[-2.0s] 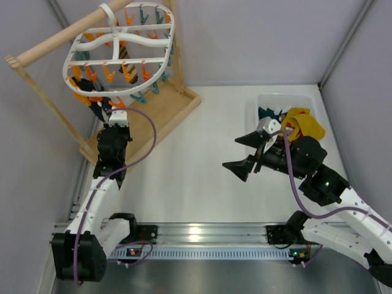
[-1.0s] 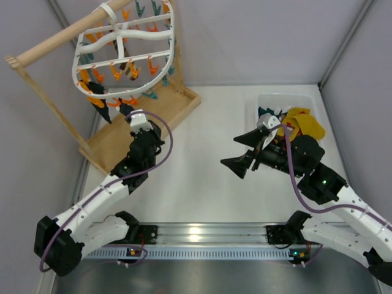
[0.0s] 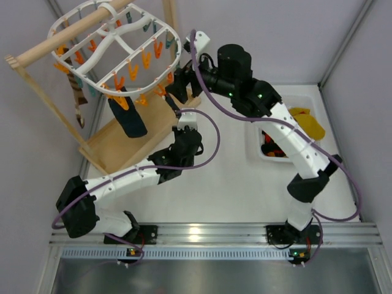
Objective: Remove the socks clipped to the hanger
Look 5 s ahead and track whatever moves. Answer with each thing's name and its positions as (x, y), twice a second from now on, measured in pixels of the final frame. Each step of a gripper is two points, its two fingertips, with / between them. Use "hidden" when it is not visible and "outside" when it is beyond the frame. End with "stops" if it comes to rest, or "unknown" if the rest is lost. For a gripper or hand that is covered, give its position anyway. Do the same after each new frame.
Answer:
white clip hanger: (115, 49) (116, 49) (115, 49) (114, 49) (115, 49) (120, 51) stops
navy patterned sock: (175, 108) hidden hidden (184, 112) (187, 126) (202, 155) (226, 161) (271, 135) (281, 139) stops
dark navy sock: (127, 115) (116, 117) (126, 115) (115, 117) (122, 117) (128, 117) (106, 112) (115, 115) (113, 114) (121, 116) (122, 117)
brown striped sock: (75, 88) (87, 64) (80, 83) (81, 81) (85, 87) (88, 81) (89, 74) (89, 74) (89, 74) (90, 76) (92, 81)
robot's left gripper: (188, 128)/(188, 128) (195, 127)/(195, 127) (197, 127)/(197, 127) (197, 128)/(197, 128) (198, 141)/(198, 141) (203, 154)/(203, 154) (225, 167)/(225, 167) (272, 137)/(272, 137) (276, 131)/(291, 142) (211, 133)/(233, 139) (156, 167)/(178, 167)
robot's right gripper: (165, 89)/(179, 73) (156, 105)/(167, 90) (157, 99)/(167, 87) (156, 89)/(160, 84) (155, 95)/(162, 86) (175, 109)/(193, 87) (256, 139)/(281, 126) (293, 149)/(319, 143) (308, 153)/(333, 148) (286, 154)/(311, 148) (227, 160)/(247, 149)

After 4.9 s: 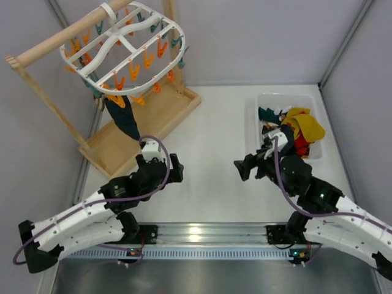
dark navy sock: (123, 117) (114, 116) (122, 117) (119, 117) (128, 120) (148, 116) (168, 112) (183, 114) (188, 116) stops
brown striped sock: (92, 82) (91, 77) (91, 80) (91, 78) (91, 79) (86, 89) (82, 100) (88, 116) (89, 112) (89, 110) (87, 113)
robot's left gripper: (160, 166)/(182, 166) (127, 153)/(152, 153) (103, 151)/(129, 144) (95, 158)/(119, 149) (94, 158)/(119, 149) (101, 156)/(125, 149) (128, 145)/(152, 147) (158, 121)/(181, 122) (157, 89)/(178, 84) (162, 79)/(180, 76) (152, 85)/(170, 82)
robot's right gripper: (234, 161)/(256, 150) (175, 151)/(188, 135) (131, 133)/(140, 118) (117, 133)/(123, 123) (129, 137)/(129, 136) (155, 126)/(155, 125) (178, 129)/(178, 129) (190, 138)/(190, 137) (195, 140)/(195, 139) (198, 142)/(198, 141) (196, 136)/(196, 136)

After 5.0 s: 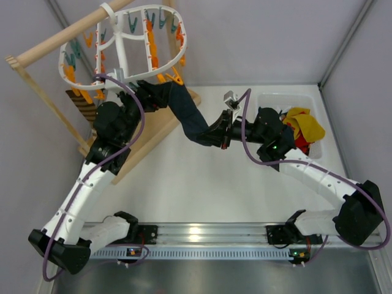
dark navy sock: (188, 115) (188, 115) (188, 115) (187, 115) (198, 127) (227, 137) (268, 122) (282, 101) (273, 110) (276, 119) (279, 121)
robot's left gripper: (151, 85)/(169, 81) (158, 79)/(171, 76) (161, 75)/(169, 74) (163, 75)/(168, 74) (163, 74)/(168, 74) (158, 80)/(171, 79) (155, 115)/(171, 113) (143, 146)/(162, 145) (116, 154)/(140, 151) (113, 160)/(135, 151) (108, 159)/(126, 145)
robot's right gripper: (196, 136)/(196, 136) (195, 140)/(195, 140) (194, 141)/(194, 141) (194, 142)/(194, 141) (196, 147)/(196, 147) (220, 135)/(220, 135) (271, 109)/(272, 109) (278, 100)/(280, 101) (272, 94)/(290, 102) (215, 123)/(231, 119) (222, 141)/(237, 135)

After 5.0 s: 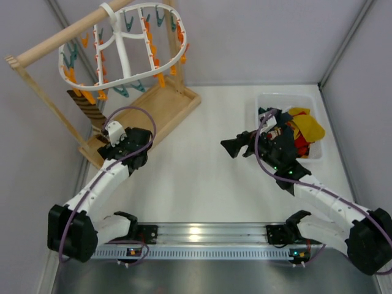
brown striped sock: (90, 115) (91, 115) (90, 115) (88, 114) (88, 114) (88, 114) (91, 112) (105, 111) (122, 111) (147, 115) (174, 107)
robot's left gripper: (108, 159)/(126, 145) (107, 143)/(120, 129) (95, 145)/(107, 132) (100, 135)/(102, 133) (105, 134)/(111, 129) (98, 130)/(107, 122) (94, 121)/(101, 116) (113, 119)/(113, 119) (134, 120)/(134, 120) (155, 125)/(155, 125) (176, 116)/(176, 116)
robot's right gripper: (222, 141)/(237, 135) (231, 143)/(245, 133) (232, 146)/(245, 134) (231, 147)/(244, 135) (232, 147)/(245, 134) (231, 148)/(244, 135) (231, 149)/(244, 136) (230, 150)/(242, 136) (233, 150)/(245, 136) (243, 148)/(254, 131) (224, 115)/(239, 101)

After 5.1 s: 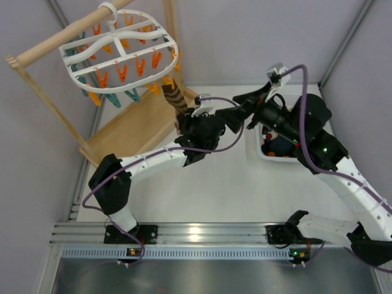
brown striped sock: (178, 105) (188, 104) (194, 110) (194, 110) (194, 110) (186, 113) (198, 139) (207, 155) (232, 147) (263, 138) (289, 141)
robot's left gripper: (179, 116)/(179, 116) (193, 111)/(193, 111) (195, 110)/(195, 110) (197, 109)/(197, 109) (199, 109)/(199, 109) (197, 120)/(197, 120) (195, 135)/(195, 135) (207, 150)/(207, 150) (229, 149)/(229, 149) (275, 119)/(275, 119) (291, 138)/(292, 139)
robot's right gripper: (216, 111)/(232, 98) (180, 91)/(199, 80) (168, 88)/(183, 77) (164, 88)/(177, 77) (167, 76)/(172, 72) (165, 80)/(169, 77) (166, 87)/(176, 79) (193, 95)/(217, 80) (270, 129)/(299, 127) (311, 142)/(338, 148) (311, 143)/(338, 150)

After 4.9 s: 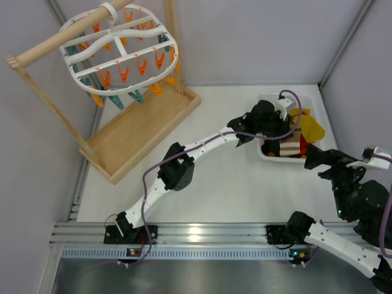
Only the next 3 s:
brown striped sock: (289, 140) (288, 145) (281, 145) (277, 142) stops
robot's left gripper: (292, 134)/(293, 135) (284, 139)/(291, 144) (273, 131)/(288, 139) (246, 134)/(264, 143) (174, 129)/(196, 129) (131, 145)/(156, 142) (113, 156)/(136, 150)
robot's right gripper: (312, 143)/(338, 150) (307, 145)/(334, 150) (307, 145)/(333, 150) (300, 145)/(328, 149) (265, 141)/(293, 139) (277, 142)/(303, 143) (285, 152)/(312, 152)

